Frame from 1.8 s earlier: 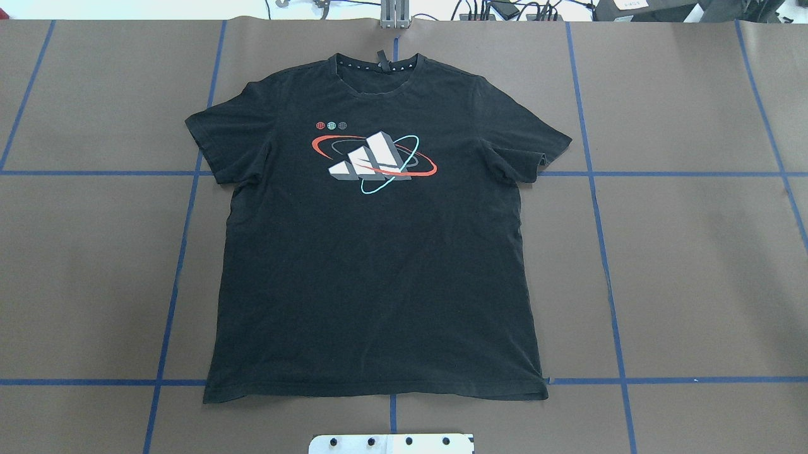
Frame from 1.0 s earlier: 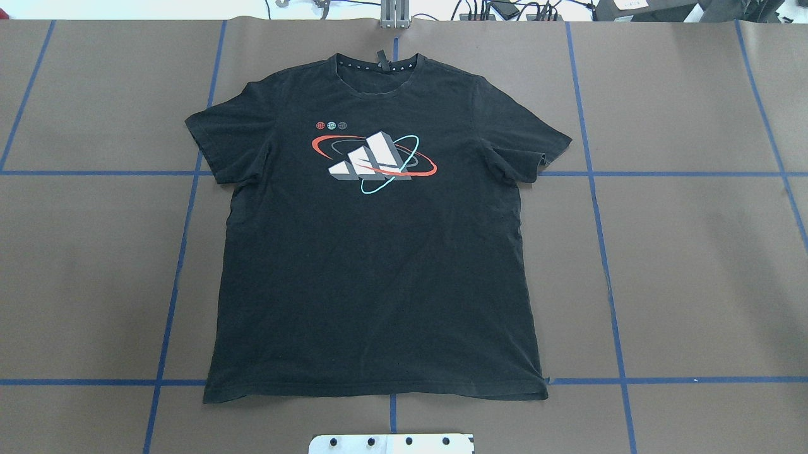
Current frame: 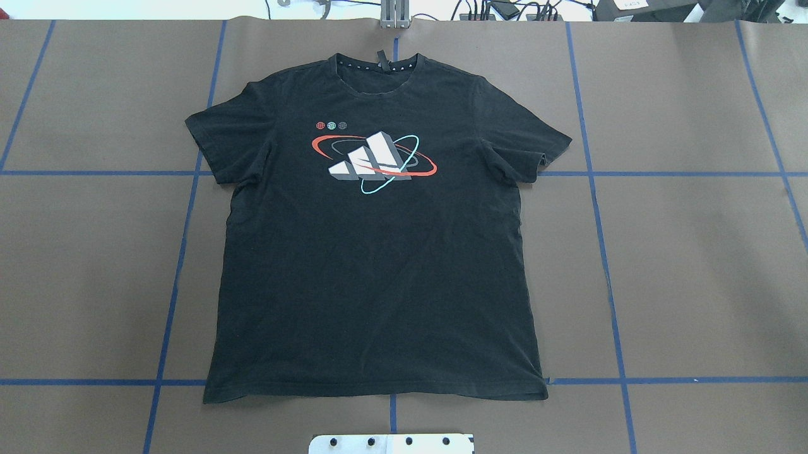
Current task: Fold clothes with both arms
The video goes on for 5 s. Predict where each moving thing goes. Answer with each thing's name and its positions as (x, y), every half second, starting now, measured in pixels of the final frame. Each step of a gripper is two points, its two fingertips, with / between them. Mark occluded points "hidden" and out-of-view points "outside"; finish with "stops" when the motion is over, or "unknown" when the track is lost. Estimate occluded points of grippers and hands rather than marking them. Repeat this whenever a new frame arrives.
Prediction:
robot's right gripper: outside (715, 140)/(759, 140) (619, 108)/(659, 111) (574, 114)/(611, 115) (565, 125)/(598, 126) (561, 137)/(591, 137) (563, 140)/(589, 140) (562, 142)/(586, 142) (560, 143)/(584, 142) (563, 142)/(578, 142) (570, 137)/(570, 137)

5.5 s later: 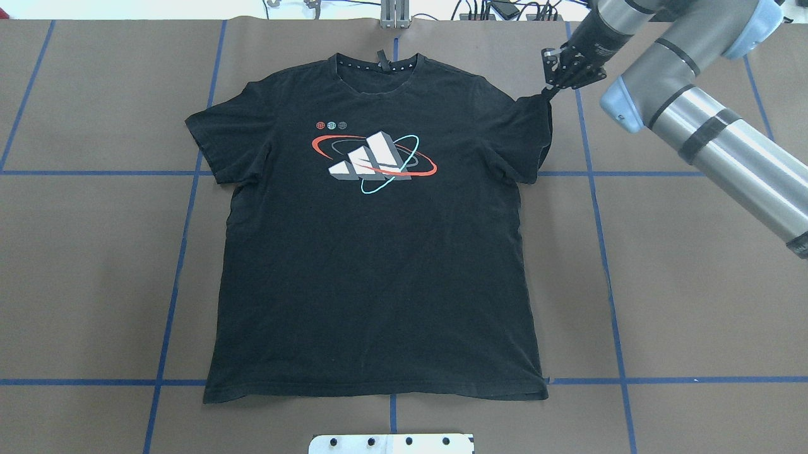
robot's left gripper: outside outside outside outside (14, 65)/(50, 79) (132, 73)/(167, 87) (173, 91)/(205, 104) (172, 103)/(195, 113) (173, 111)/(194, 118) (174, 114)/(194, 120) (178, 118)/(197, 124)
robot's right gripper: (546, 101)/(546, 101) (476, 104)/(476, 104) (431, 120)/(432, 120) (420, 126)/(427, 127) (408, 118)/(441, 125) (466, 137)/(509, 147) (496, 142)/(538, 153) stops

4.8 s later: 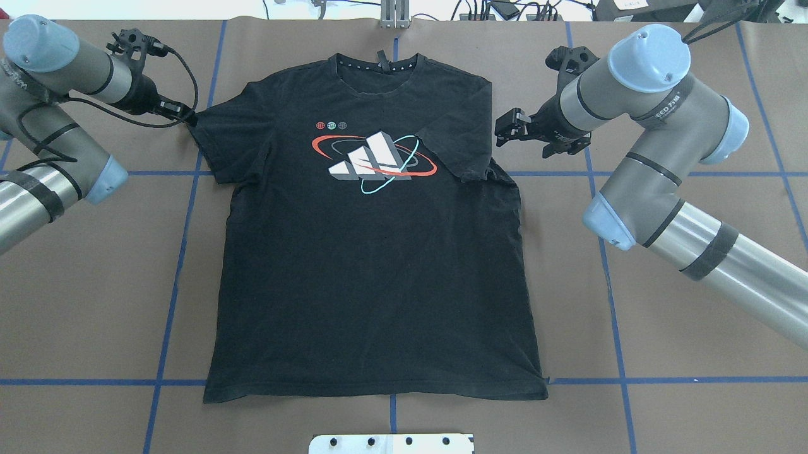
robot's left gripper: (176, 117)/(196, 123) (179, 119)/(197, 125) (181, 122)/(199, 128) (188, 124)/(198, 127) (208, 113)/(208, 113) (260, 99)/(260, 99) (310, 111)/(311, 111) (300, 107)/(325, 107) (261, 123)/(298, 123) (242, 136)/(279, 135) (224, 147)/(262, 146)
robot's right gripper: (500, 144)/(542, 154) (500, 144)/(542, 154) (500, 144)/(542, 154) (501, 144)/(543, 154) (500, 144)/(542, 155) (500, 144)/(542, 155) (501, 146)/(543, 157) (495, 146)/(536, 160) (497, 210)/(537, 231) (508, 303)/(551, 322) (517, 365)/(561, 381)

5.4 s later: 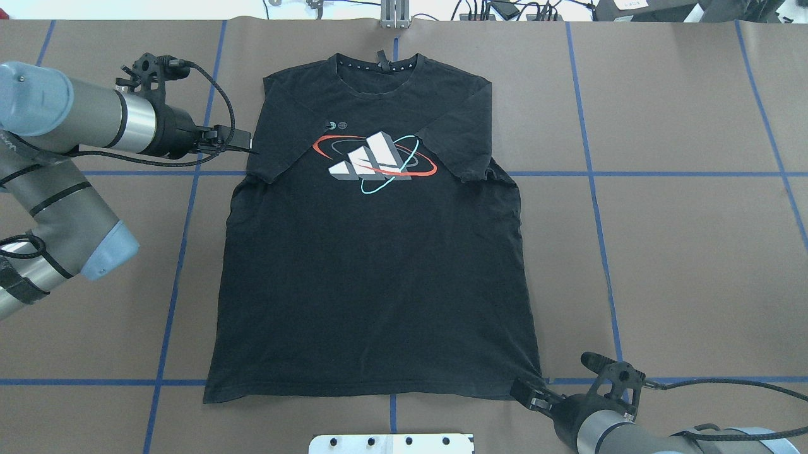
robot's left gripper: (221, 150)/(258, 149) (217, 152)/(255, 151) (216, 154)/(253, 153) (217, 159)/(254, 155) (200, 233)/(238, 224) (204, 325)/(244, 313) (201, 380)/(239, 367) (205, 391)/(237, 380) (200, 401)/(232, 390) (208, 410)/(232, 401) (220, 403)/(220, 402)
robot's right gripper: (518, 382)/(561, 399) (524, 383)/(553, 395) (536, 387)/(539, 389) (550, 386)/(551, 387) (553, 394)/(554, 394) stops

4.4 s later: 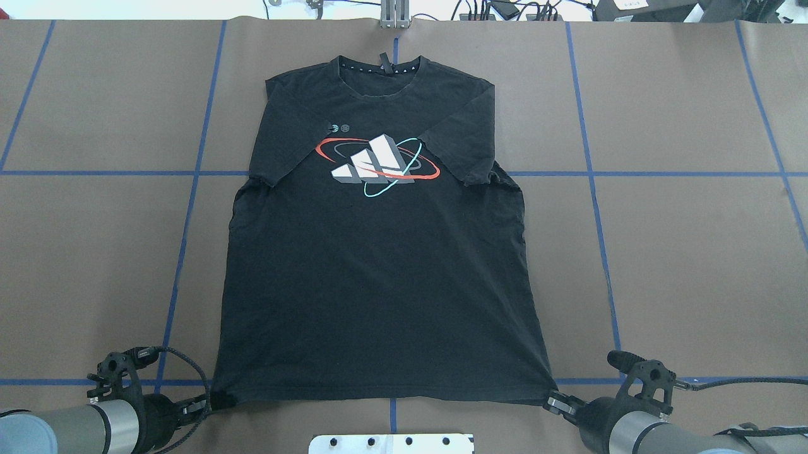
black printed T-shirt: (380, 241) (380, 241) (379, 244) (386, 249) (389, 225) (383, 184) (384, 170) (383, 163) (378, 158) (372, 153) (370, 151)
robot's left gripper: (205, 410)/(233, 400) (221, 404)/(222, 403) (205, 404)/(206, 404) (217, 399)/(218, 399) (227, 305)/(228, 304) (209, 200)/(210, 200) (226, 137)/(226, 137) (245, 99)/(246, 99) (239, 95)/(240, 95) (235, 93)/(235, 93) (221, 79)/(230, 77)
robot's right gripper: (552, 397)/(553, 397) (553, 396)/(554, 397) (555, 396)/(556, 397) (575, 398)/(576, 399) (576, 328)/(577, 328) (561, 215)/(562, 216) (554, 155)/(555, 155) (530, 119)/(531, 120) (522, 109)/(523, 109) (511, 102)/(516, 104) (493, 82)/(516, 97)

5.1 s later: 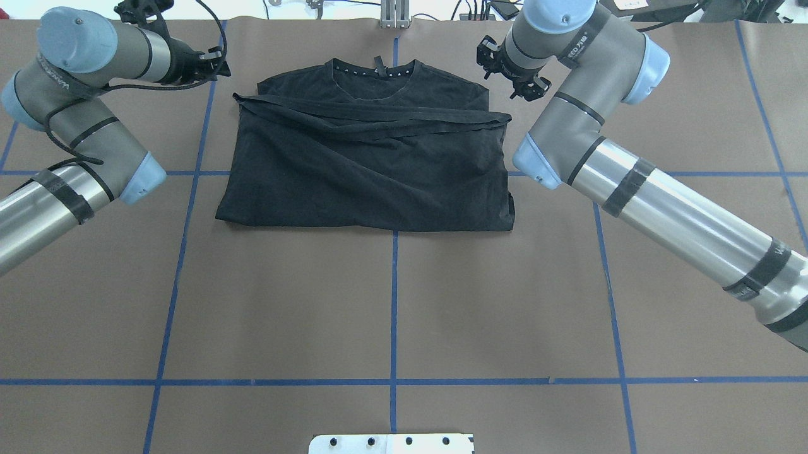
black printed T-shirt: (370, 151) (370, 151) (370, 151) (370, 151) (370, 151) (371, 153) (373, 155) (382, 165) (422, 247) (434, 281) (434, 281)
robot's left gripper: (219, 76)/(229, 73) (212, 63)/(228, 57) (212, 61)/(229, 55) (211, 59)/(228, 54) (211, 59)/(228, 53) (211, 60)/(228, 54) (211, 60)/(228, 54) (215, 55)/(232, 49) (228, 56)/(244, 50) (233, 73)/(249, 68) (222, 153)/(238, 149)
robot's right gripper: (491, 81)/(514, 97) (491, 126)/(516, 148) (487, 183)/(514, 207) (493, 200)/(519, 223) (498, 213)/(523, 234) (501, 219)/(515, 231) (506, 224)/(506, 224) (525, 244)/(525, 244) (524, 388)/(524, 388) outside (514, 340)/(562, 383)

